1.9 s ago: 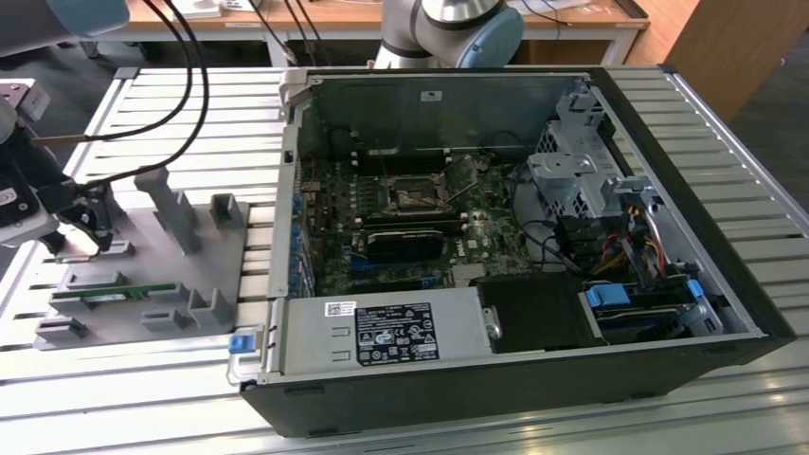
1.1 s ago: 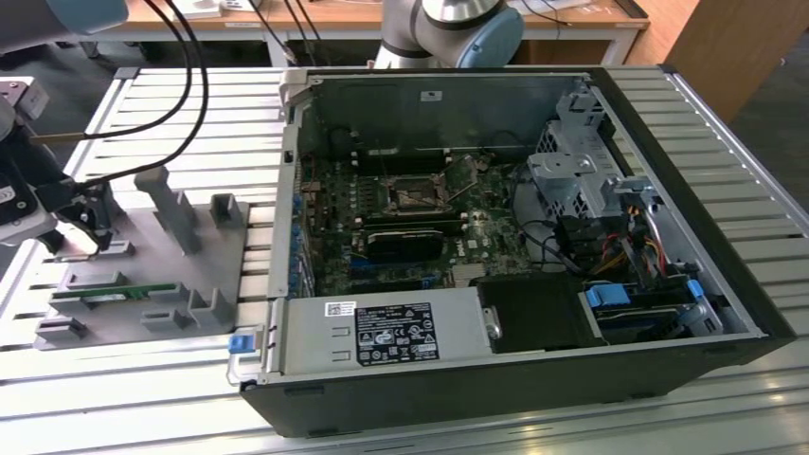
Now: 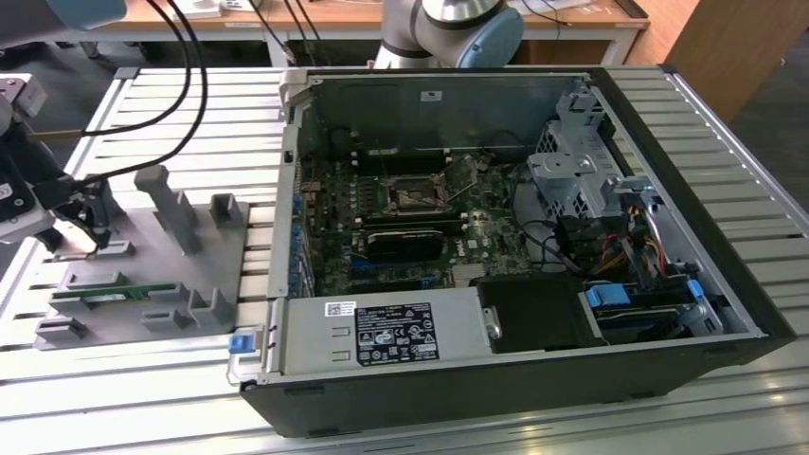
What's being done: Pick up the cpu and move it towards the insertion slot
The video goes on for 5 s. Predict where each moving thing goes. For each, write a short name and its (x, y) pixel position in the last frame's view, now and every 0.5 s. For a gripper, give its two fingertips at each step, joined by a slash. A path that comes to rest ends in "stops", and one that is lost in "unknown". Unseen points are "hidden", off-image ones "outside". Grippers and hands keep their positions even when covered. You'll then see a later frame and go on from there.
silver square CPU: (72, 240) (71, 239) (70, 238) (69, 236) (68, 235) (67, 233) (66, 232) (64, 230) stops
black two-finger gripper: (52, 245)/(100, 240) (51, 244)/(99, 239) (50, 243)/(98, 238) (48, 241)/(97, 236) (47, 240)/(96, 235) (46, 238)/(95, 233) (44, 237)/(94, 232) (43, 235)/(94, 230) stops

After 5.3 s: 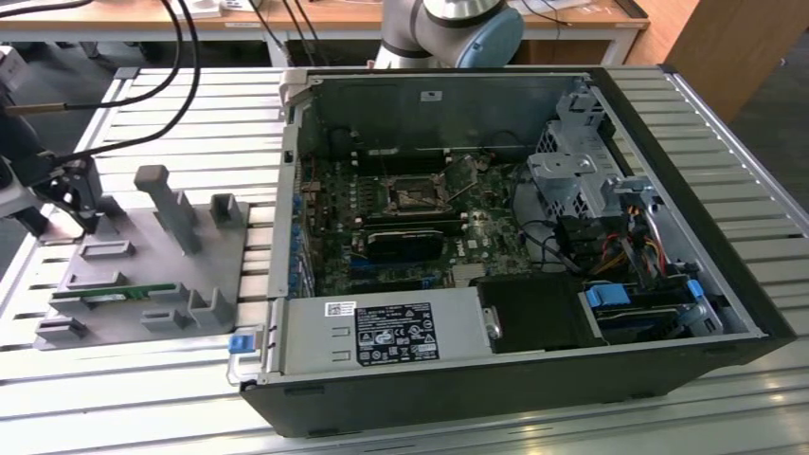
silver square CPU: (61, 225) (59, 223) (58, 222) (56, 221) (54, 220) (54, 219) (53, 218) (52, 216) (51, 215) stops
black two-finger gripper: (38, 230)/(89, 225) (36, 228)/(88, 223) (35, 227)/(87, 222) (33, 226)/(85, 220) (32, 224)/(83, 219) (30, 222)/(83, 217) (28, 221)/(82, 215) (27, 220)/(80, 214) (25, 219)/(78, 212) stops

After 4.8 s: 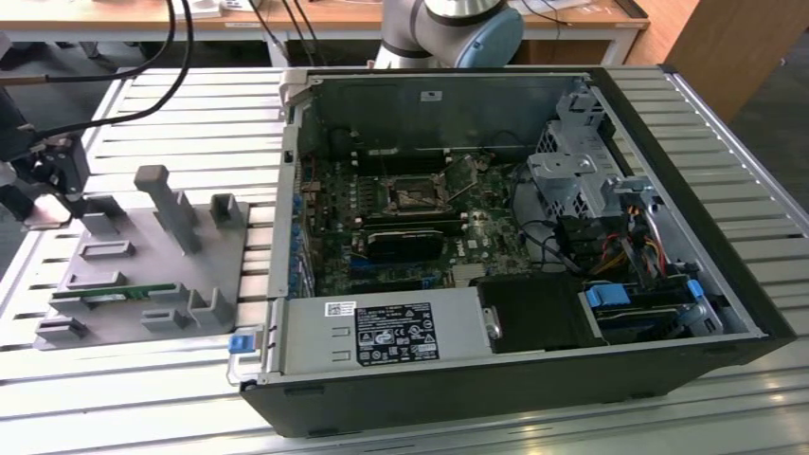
silver square CPU: (47, 212) (45, 210) (44, 208) (41, 205) (39, 202) (36, 199) (32, 196) (29, 193) (26, 189) (23, 185) (20, 181)
black two-finger gripper: (23, 215)/(76, 209) (21, 213)/(74, 206) (18, 211)/(73, 204) (16, 208)/(71, 202) (13, 205)/(69, 198) (10, 202)/(66, 195) (7, 199)/(64, 193) (4, 195)/(61, 190) (1, 191)/(59, 186) (0, 188)/(56, 182) (0, 185)/(53, 179)

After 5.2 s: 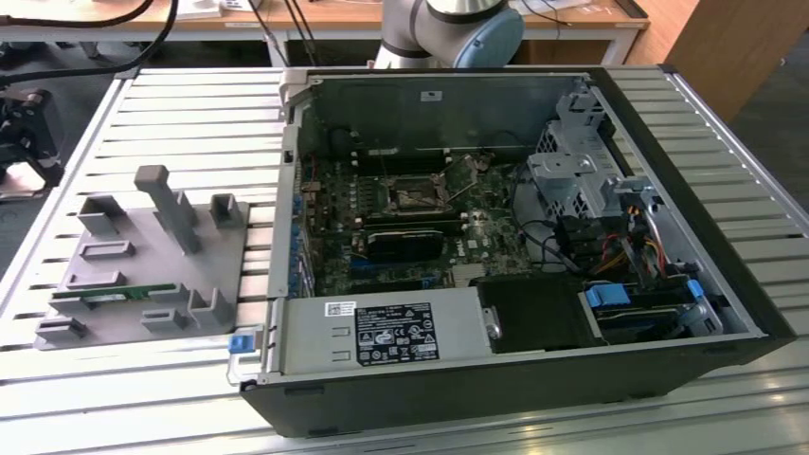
silver square CPU: (19, 179) (16, 176) (13, 173) (10, 169) (7, 166) (5, 163) (3, 160) (2, 156) (0, 150) (0, 144) (0, 140)
black two-finger gripper: (0, 183)/(52, 177) (0, 180)/(49, 173) (0, 176)/(46, 169) (0, 173)/(44, 166) (0, 170)/(42, 162) (0, 167)/(40, 158) (0, 164)/(38, 155) (0, 159)/(36, 151) (0, 153)/(33, 145) (0, 147)/(29, 139) (0, 143)/(27, 135)

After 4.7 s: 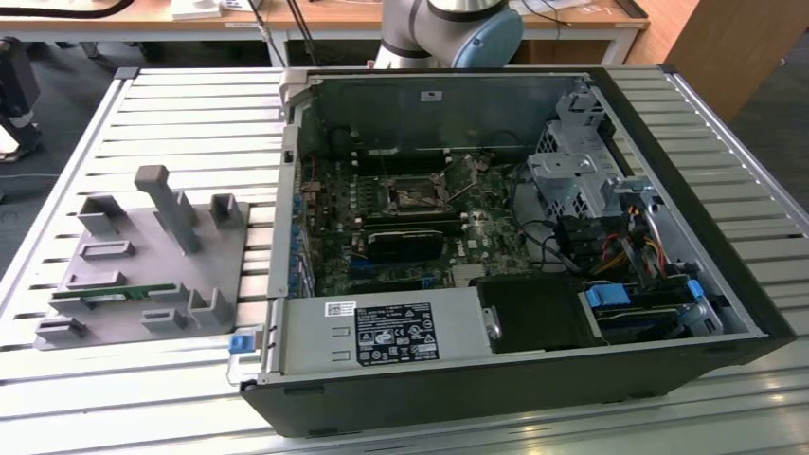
silver square CPU: (0, 142) (0, 139) (4, 138) (12, 137) (21, 137) (30, 137) (39, 136) (37, 131) (34, 126) (32, 121) (41, 120)
black two-finger gripper: (0, 144)/(28, 136) (0, 142)/(26, 133) (1, 140)/(30, 131) (3, 139)/(41, 131) (5, 139)/(51, 131) (7, 138)/(62, 131) (9, 138)/(73, 131) (6, 133)/(71, 126) (4, 128)/(69, 121) (2, 122)/(67, 116) (10, 121)/(76, 115)

